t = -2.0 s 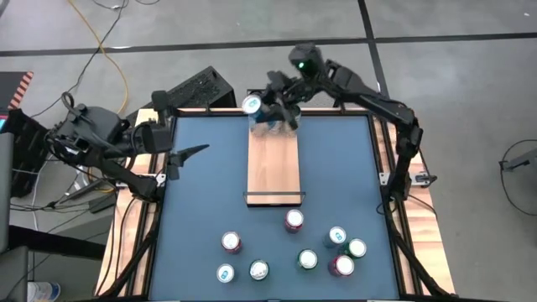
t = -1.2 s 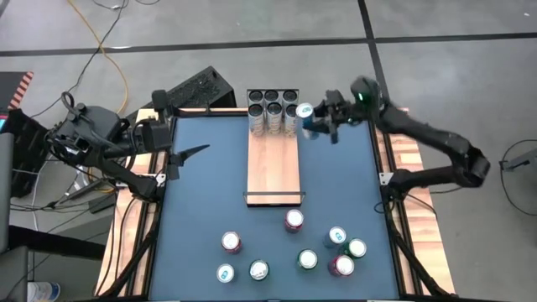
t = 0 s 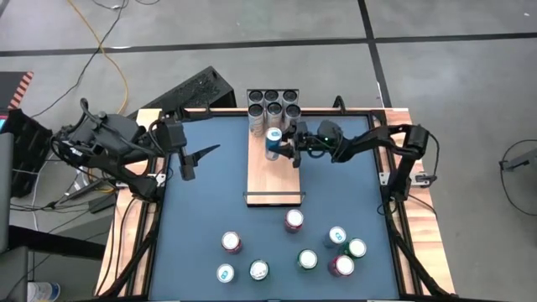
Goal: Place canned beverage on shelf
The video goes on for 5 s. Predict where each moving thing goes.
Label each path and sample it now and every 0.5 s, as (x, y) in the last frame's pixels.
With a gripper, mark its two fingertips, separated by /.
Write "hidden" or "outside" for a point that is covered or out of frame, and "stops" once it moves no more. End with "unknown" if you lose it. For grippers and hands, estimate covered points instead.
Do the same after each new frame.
blue beverage can: (273, 143) (272, 146) (271, 150) (271, 150) (272, 150) (272, 150) (272, 150) (272, 150) (266, 145) (262, 141) (262, 141)
robot's right gripper: (269, 147)/(269, 138) (269, 152)/(270, 142) (268, 154)/(268, 144) (267, 155)/(268, 144) (267, 156)/(269, 143) (268, 158)/(270, 143) (280, 152)/(284, 138) (278, 163)/(278, 162) (272, 156)/(272, 156) (268, 148)/(268, 148) (266, 150)/(266, 150)

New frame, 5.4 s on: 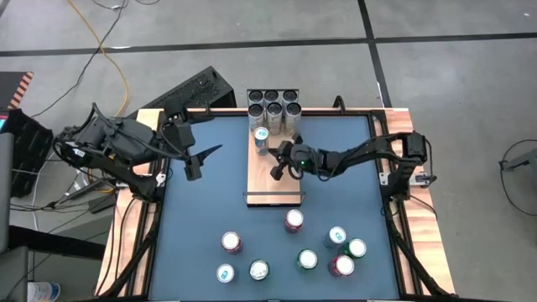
robot's right gripper: (268, 148)/(268, 148) (268, 142)/(268, 142) (268, 139)/(268, 139) (267, 143)/(267, 143) (266, 138)/(266, 138) (262, 147)/(262, 147) (264, 137)/(264, 137) (262, 146)/(262, 146) (257, 143)/(257, 143) (261, 138)/(261, 138) (262, 144)/(262, 144)

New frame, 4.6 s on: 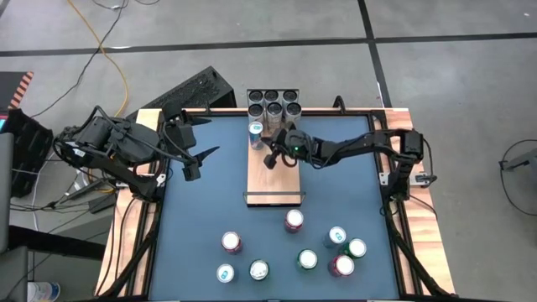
robot's left gripper: (212, 121)/(220, 145) (214, 125)/(222, 149) (232, 180)/(230, 208) (231, 227)/(226, 259) (226, 228)/(222, 262) (228, 225)/(229, 255) (235, 246)/(234, 275) (233, 246)/(232, 275) (231, 238)/(233, 266) stops
robot's right gripper: (261, 138)/(261, 138) (264, 143)/(264, 143) (283, 140)/(283, 140) (302, 193)/(302, 193) (345, 218)/(345, 218) (350, 222)/(350, 222) (342, 234)/(342, 229) (337, 236)/(340, 221) (339, 245)/(342, 229) (337, 247)/(341, 232) (334, 232)/(340, 217)

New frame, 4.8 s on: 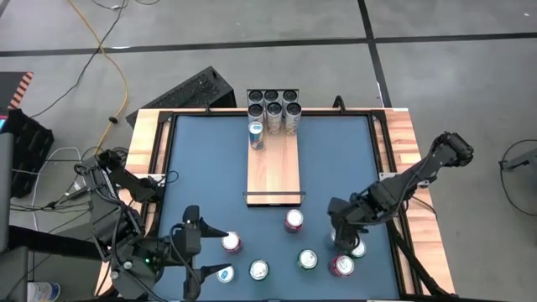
robot's right gripper: (338, 238)/(344, 223) (337, 226)/(345, 210) (333, 237)/(341, 220) (338, 237)/(346, 221) (337, 238)/(349, 217) (333, 233)/(348, 214) (332, 238)/(347, 219) (332, 237)/(347, 219) (329, 235)/(344, 217) (330, 241)/(346, 224) (335, 240)/(344, 229)

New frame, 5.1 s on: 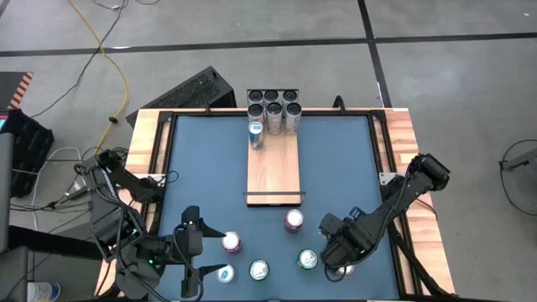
robot's left gripper: (228, 237)/(229, 265) (227, 235)/(228, 263) (226, 231)/(228, 258) (227, 228)/(230, 255) (227, 225)/(230, 252) (226, 222)/(231, 248) (217, 214)/(223, 239) (212, 205)/(219, 230) (214, 201)/(222, 225) (215, 199)/(223, 223) (215, 197)/(223, 221)
robot's right gripper: (335, 239)/(342, 229) (335, 229)/(335, 217) (338, 232)/(332, 220) (341, 232)/(336, 219) (324, 187)/(332, 177) (305, 161)/(315, 155) (277, 144)/(287, 139) (279, 140)/(289, 135) (275, 138)/(286, 131) (273, 139)/(286, 130) (281, 146)/(280, 129)

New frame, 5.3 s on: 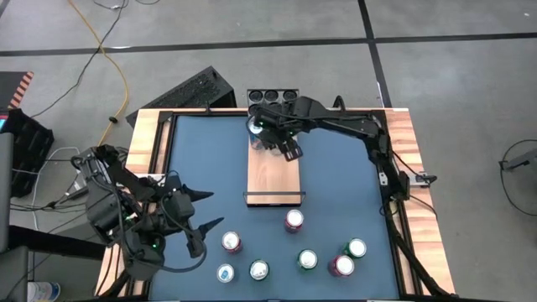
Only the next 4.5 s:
robot's left gripper: (216, 195)/(225, 218) (218, 188)/(228, 210) (219, 186)/(229, 208) (219, 186)/(229, 208) (219, 186)/(229, 208) (219, 186)/(229, 208) (219, 187)/(229, 209) (219, 187)/(229, 209) (219, 187)/(230, 209) (222, 190)/(233, 211)
robot's right gripper: (281, 144)/(275, 129) (282, 139)/(275, 125) (279, 142)/(272, 127) (277, 141)/(271, 127) (276, 142)/(272, 127) (273, 141)/(269, 125) (269, 139)/(264, 124) (272, 138)/(268, 123) (272, 137)/(270, 122) (273, 134)/(273, 118)

